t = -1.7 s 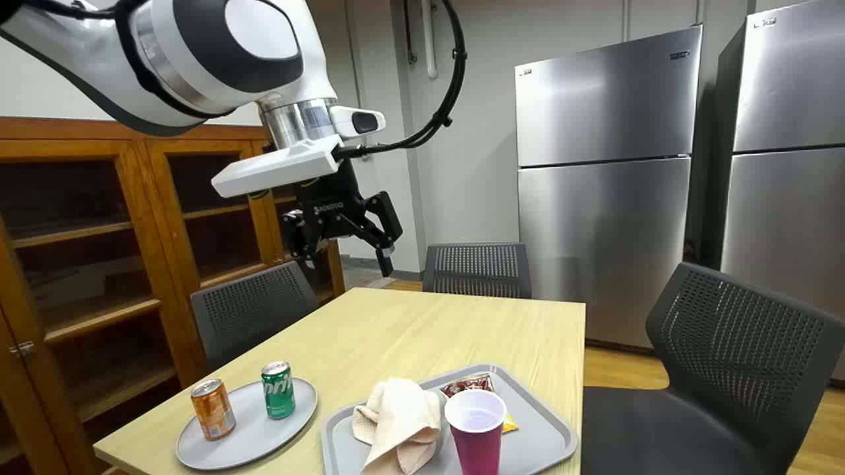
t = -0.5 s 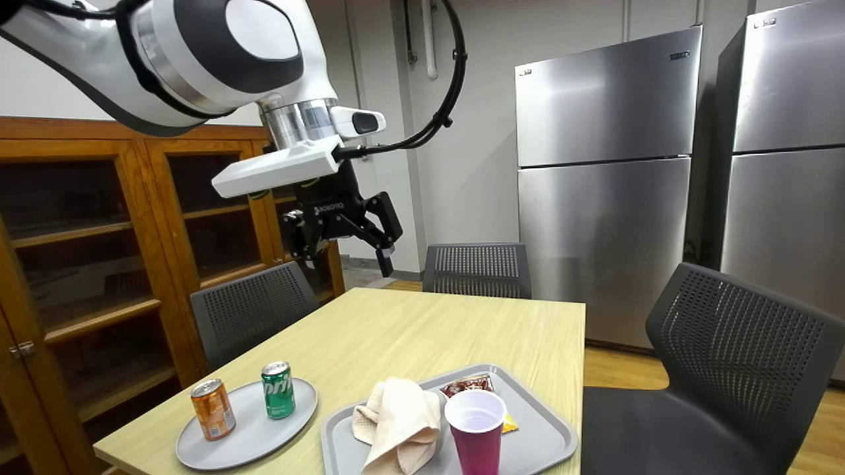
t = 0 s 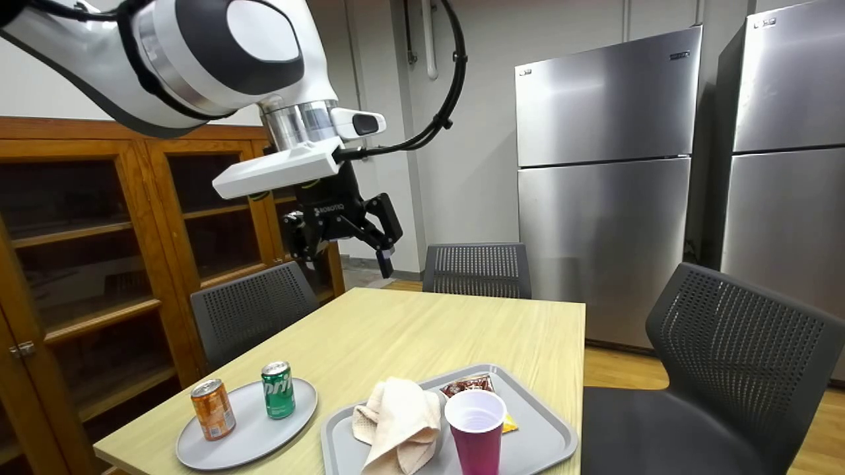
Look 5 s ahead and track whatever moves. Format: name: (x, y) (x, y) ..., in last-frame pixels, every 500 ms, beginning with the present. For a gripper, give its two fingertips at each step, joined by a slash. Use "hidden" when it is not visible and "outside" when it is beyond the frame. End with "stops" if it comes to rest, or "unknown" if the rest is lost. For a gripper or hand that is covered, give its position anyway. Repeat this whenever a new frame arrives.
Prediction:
gripper: (389, 275)/(331, 284) (392, 289)/(336, 298) (399, 315)/(346, 325) (408, 343)/(358, 354) (414, 370)/(367, 381) (423, 381)/(378, 394) (425, 397)/(381, 410) (425, 410)/(382, 424) (420, 419)/(389, 430) (411, 423)/(405, 425) (410, 414)/(404, 416)

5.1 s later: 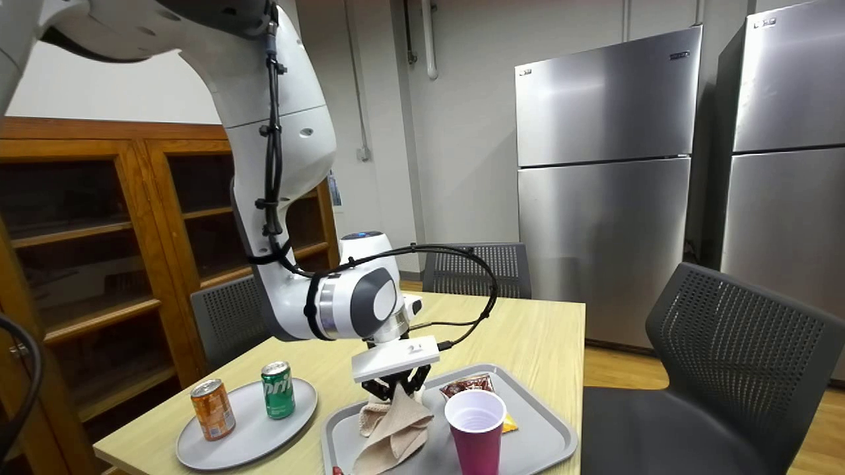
beige cloth: (393, 427) (385, 400) (375, 378) (365, 357) (361, 359) (359, 367) stops
gripper: (408, 408)/(403, 410) (399, 377)/(394, 379) (387, 350)/(382, 351) (381, 333)/(376, 335) (375, 335)/(370, 336) (371, 349)/(367, 351) (371, 354)/(367, 355) (382, 343)/(358, 351) (392, 327)/(357, 338) (403, 323)/(366, 334) (419, 330)/(377, 341)

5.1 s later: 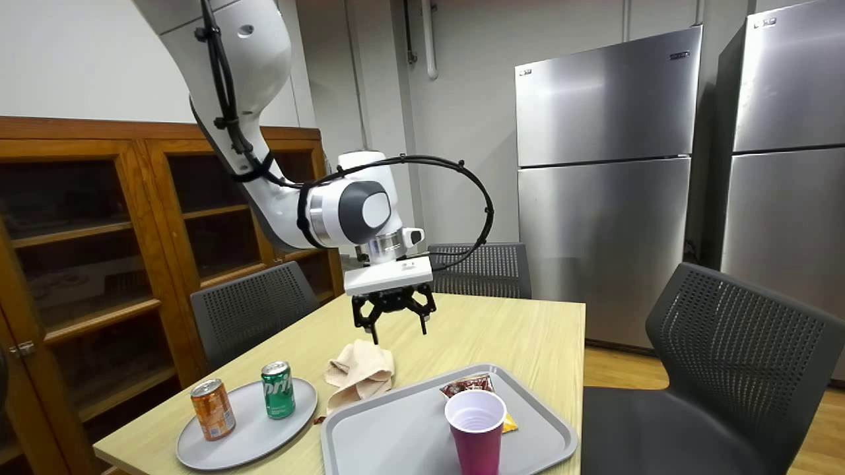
gripper: (423, 332)/(380, 343) (437, 341)/(388, 350) (451, 361)/(398, 370) (450, 362)/(397, 371) (451, 363)/(397, 372) (453, 373)/(400, 383) (464, 386)/(411, 397) (472, 399)/(419, 409) (474, 407)/(421, 416) (470, 414)/(430, 421) (457, 420)/(449, 422)

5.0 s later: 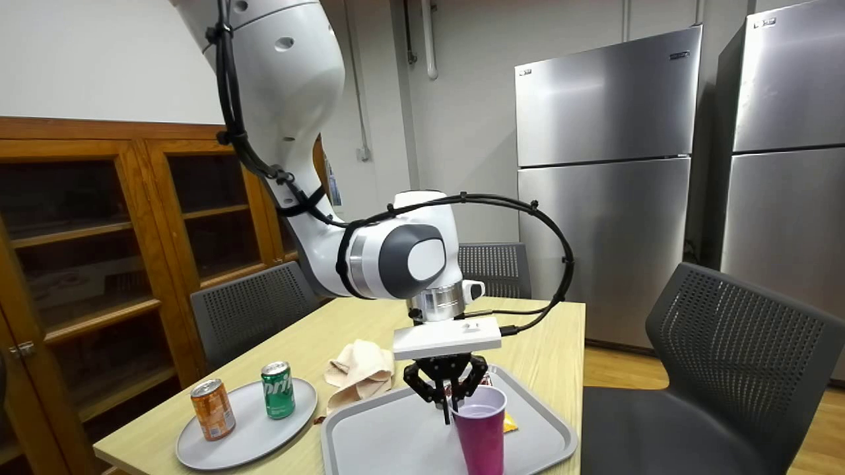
magenta plastic cup: (481, 434) (482, 430) (488, 408) (497, 395) (501, 397) (506, 413) (502, 434) (500, 450) (500, 459) (495, 462) (488, 468)
gripper: (457, 420)/(449, 422) (458, 416)/(455, 416) (464, 395)/(462, 396) (473, 384)/(470, 384) (474, 385)/(472, 386) (480, 399)/(477, 400) (471, 420)/(468, 420) (468, 434)/(465, 435) (468, 442)/(465, 442) (463, 443)/(460, 443) (458, 453)/(455, 453)

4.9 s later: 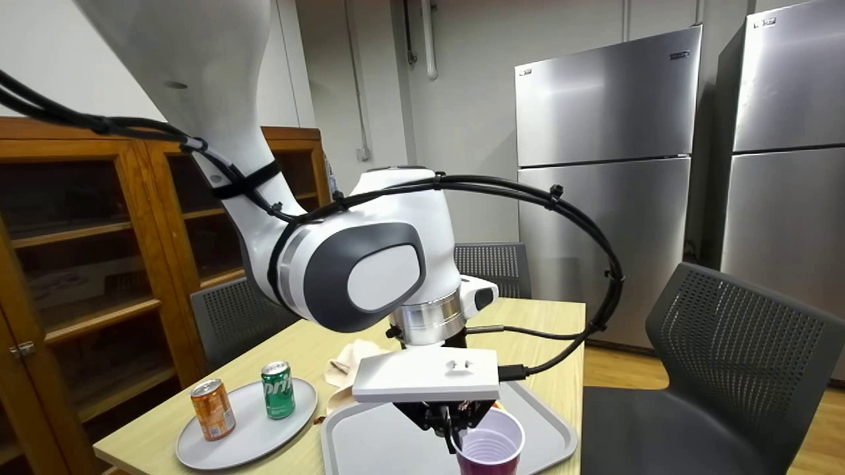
gripper: (458, 449)/(455, 449) (459, 462)/(456, 462) (461, 472)/(458, 472) outside (499, 452)/(441, 456) (505, 415)/(442, 423) (504, 413)/(441, 420) (504, 413)/(441, 420) (504, 413)/(441, 421) (496, 400)/(436, 409) (489, 384)/(433, 393)

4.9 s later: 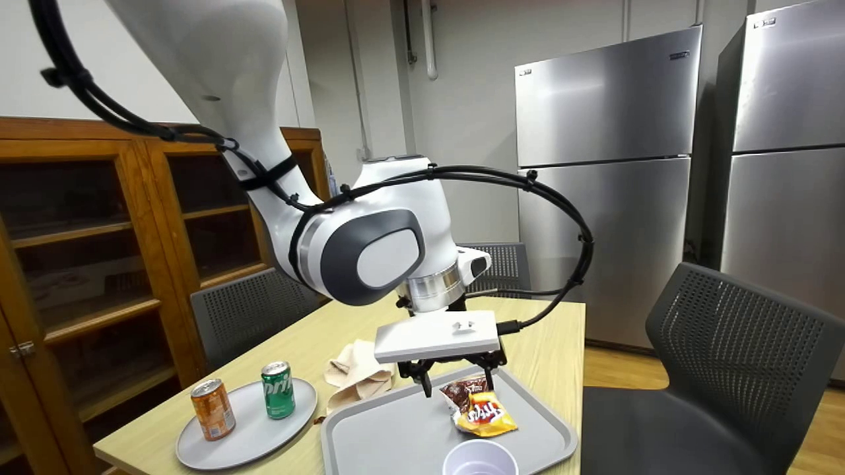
gripper: (489, 385)/(432, 395) (495, 377)/(443, 386) (503, 380)/(453, 390) (502, 388)/(453, 398) (502, 394)/(453, 405) (502, 394)/(454, 405) (497, 394)/(450, 406) (497, 395)/(451, 407) (501, 395)/(456, 406) (500, 398)/(460, 408) (487, 406)/(473, 409)

